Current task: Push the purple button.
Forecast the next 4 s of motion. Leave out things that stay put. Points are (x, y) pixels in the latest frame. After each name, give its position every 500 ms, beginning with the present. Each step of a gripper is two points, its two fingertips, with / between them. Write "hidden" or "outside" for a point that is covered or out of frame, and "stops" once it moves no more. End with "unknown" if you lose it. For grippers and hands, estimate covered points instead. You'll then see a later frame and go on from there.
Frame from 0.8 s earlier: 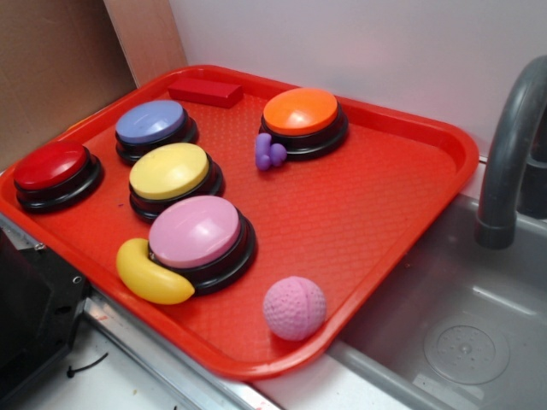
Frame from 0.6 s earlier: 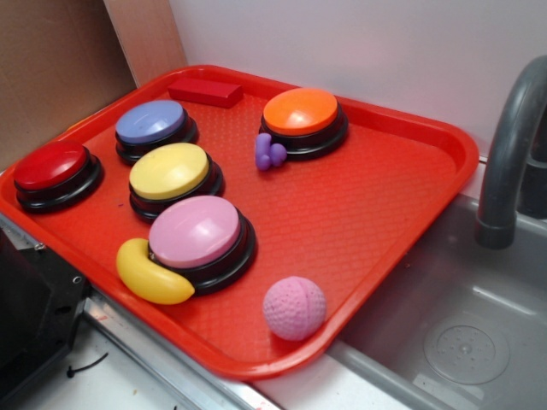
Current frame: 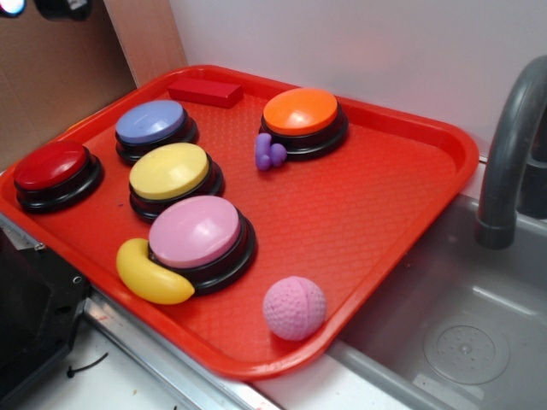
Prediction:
black gripper: (15, 16)/(48, 19) (70, 61)/(105, 66) (110, 95)/(146, 102) (130, 108)/(164, 117) (132, 104)/(166, 115) (120, 95)/(153, 102) (105, 80)/(139, 87) (92, 65)/(127, 72) (84, 56)/(120, 63)

